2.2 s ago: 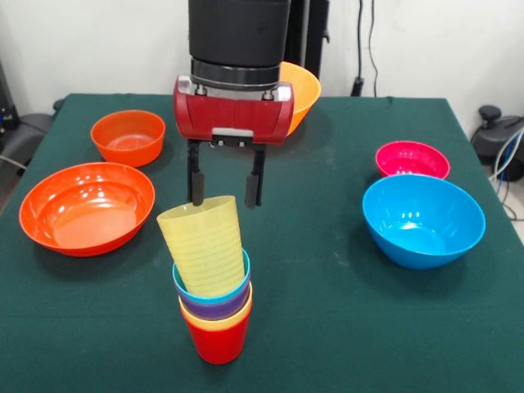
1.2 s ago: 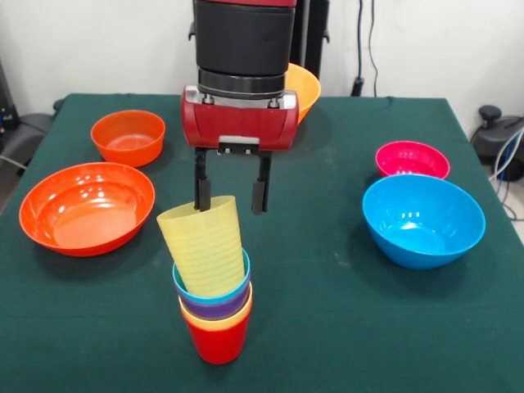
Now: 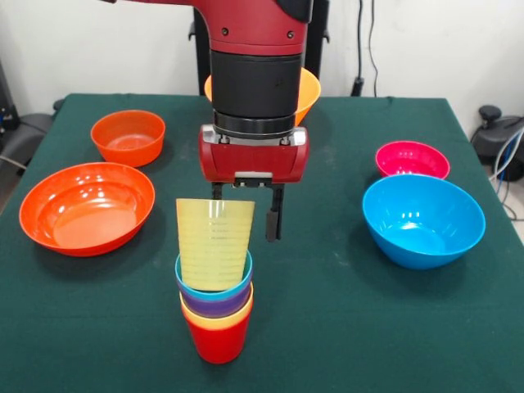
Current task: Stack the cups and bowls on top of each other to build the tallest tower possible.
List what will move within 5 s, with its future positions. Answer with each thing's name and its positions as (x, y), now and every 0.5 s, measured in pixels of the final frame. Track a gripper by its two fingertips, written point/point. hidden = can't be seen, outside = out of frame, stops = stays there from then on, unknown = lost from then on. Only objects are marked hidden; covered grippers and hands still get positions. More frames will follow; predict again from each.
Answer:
pale yellow translucent cup: (215, 243) (214, 245) (213, 260) (212, 266) stops
gripper: (270, 240)/(231, 239) (271, 238)/(232, 237) (272, 231)/(232, 230) (268, 221)/(226, 219) (270, 211)/(227, 210) (299, 200)/(258, 200) (342, 185)/(302, 187) (374, 178)/(336, 180) (422, 167)/(385, 169) (449, 159)/(412, 159) (440, 167)/(406, 166)

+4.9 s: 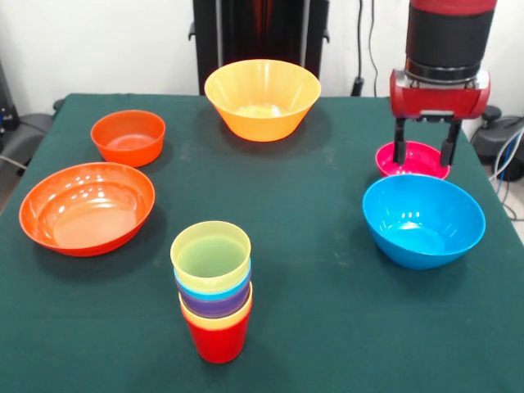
pink bowl: (412, 167) (412, 167) (412, 167) (412, 167) (412, 167) (412, 167) (416, 163) (412, 163) (406, 165) (398, 161) (383, 128)
gripper: (445, 165)/(410, 164) (430, 170)/(400, 167) (440, 164)/(411, 160) (454, 157)/(426, 150) (453, 168)/(427, 161) (444, 178)/(418, 170) (455, 187)/(430, 179) (436, 181)/(436, 181) (436, 181)/(436, 181) (428, 177)/(428, 177) (411, 147)/(411, 147)

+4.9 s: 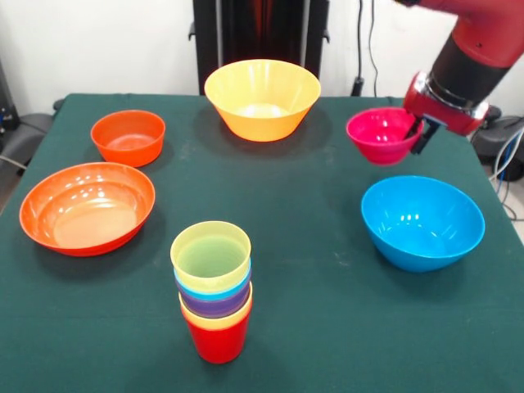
pink bowl: (384, 135) (379, 99) (374, 79) (339, 87) (293, 108) (287, 139) (300, 167) (310, 181) (309, 179) (316, 182) (302, 185)
gripper: (414, 155)/(414, 155) (406, 113)/(406, 113) (407, 98)/(407, 98) (373, 109)/(373, 109) (320, 130)/(320, 130) (317, 163)/(317, 163) (334, 193)/(334, 193) (350, 207)/(350, 207) (347, 203)/(347, 203) (358, 204)/(358, 204) (359, 208)/(359, 208)

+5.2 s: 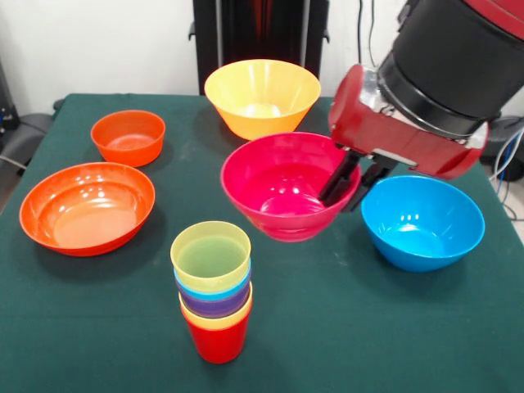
pink bowl: (290, 186) (265, 185) (263, 186) (252, 185) (229, 185) (224, 185) (221, 200) (215, 222) (202, 223) (186, 213) (181, 203)
gripper: (342, 208)/(342, 208) (319, 205)/(319, 205) (317, 205)/(317, 205) (309, 205)/(309, 205) (283, 203)/(283, 203) (282, 202)/(282, 202) (281, 214)/(281, 214) (277, 242)/(277, 242) (273, 246)/(273, 246) (246, 230)/(246, 230) (242, 220)/(242, 220)

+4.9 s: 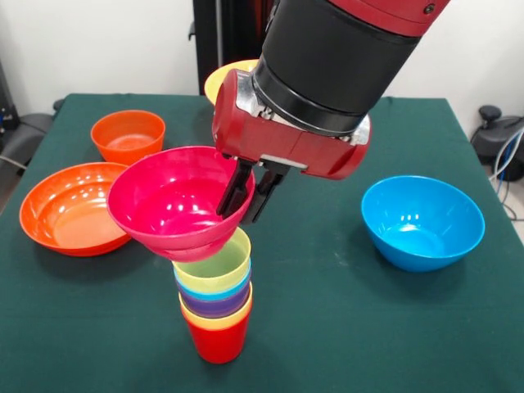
pink bowl: (181, 203) (180, 205) (185, 225) (190, 233) (196, 233) (206, 234) (215, 230) (208, 217) (192, 210) (184, 207) (181, 206)
gripper: (242, 221)/(242, 221) (241, 221)/(241, 221) (245, 239)/(245, 239) (248, 249)/(248, 249) (253, 249)/(253, 249) (260, 249)/(260, 249) (269, 248)/(269, 248) (265, 236)/(265, 236) (240, 226)/(240, 226) (230, 223)/(230, 223) (228, 222)/(228, 222)

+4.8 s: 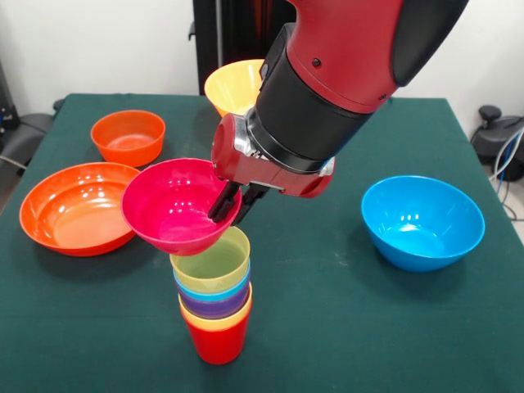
pink bowl: (182, 206) (181, 206) (181, 206) (180, 203) (181, 205) (183, 209) (184, 210) (192, 212) (206, 215) (213, 216) (213, 223)
gripper: (228, 222)/(228, 222) (228, 222)/(228, 222) (228, 222)/(228, 222) (228, 220)/(228, 220) (228, 220)/(228, 220) (230, 225)/(230, 225) (232, 226)/(232, 226) (236, 227)/(236, 227) (253, 230)/(253, 230) (258, 230)/(258, 230) (258, 236)/(258, 236)

